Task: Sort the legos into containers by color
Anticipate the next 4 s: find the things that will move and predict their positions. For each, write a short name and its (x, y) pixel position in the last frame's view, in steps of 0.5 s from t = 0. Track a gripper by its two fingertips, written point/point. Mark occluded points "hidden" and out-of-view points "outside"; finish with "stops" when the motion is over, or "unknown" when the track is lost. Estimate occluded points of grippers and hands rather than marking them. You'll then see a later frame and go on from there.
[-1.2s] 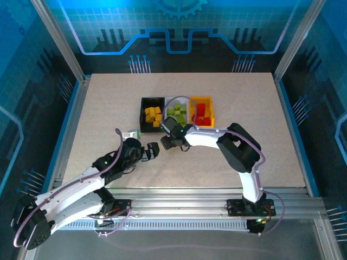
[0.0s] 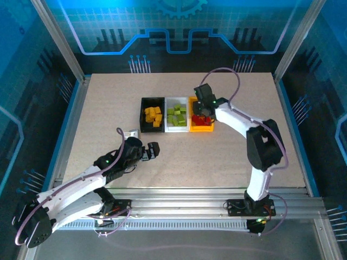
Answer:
robot's left gripper: (138, 148)/(155, 145) (137, 145)/(154, 142) (118, 114)/(137, 109) (104, 116)/(122, 112) (111, 125)/(129, 123) (109, 122)/(128, 120) stops
robot's right gripper: (197, 108)/(202, 108) (189, 105)/(202, 105) (197, 109)/(216, 110) (201, 111)/(220, 112) (211, 110)/(231, 110) (232, 122)/(251, 122) (227, 123)/(246, 123) stops

